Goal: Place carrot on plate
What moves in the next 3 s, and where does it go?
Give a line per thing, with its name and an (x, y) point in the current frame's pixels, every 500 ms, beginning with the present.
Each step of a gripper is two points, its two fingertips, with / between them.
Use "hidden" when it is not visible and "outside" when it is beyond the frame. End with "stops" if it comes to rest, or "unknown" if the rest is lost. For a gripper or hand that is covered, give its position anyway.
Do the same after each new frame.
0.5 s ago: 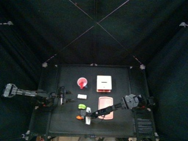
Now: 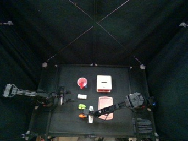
orange toy carrot: (83, 116) (92, 113) (102, 110) (105, 109) (107, 109) stops
right gripper: (82, 118)/(82, 114) (91, 114)/(92, 110) (100, 110)/(102, 107) (103, 109)/(106, 106) (104, 109)/(108, 106) (104, 109)/(108, 106) (103, 109)/(109, 105)

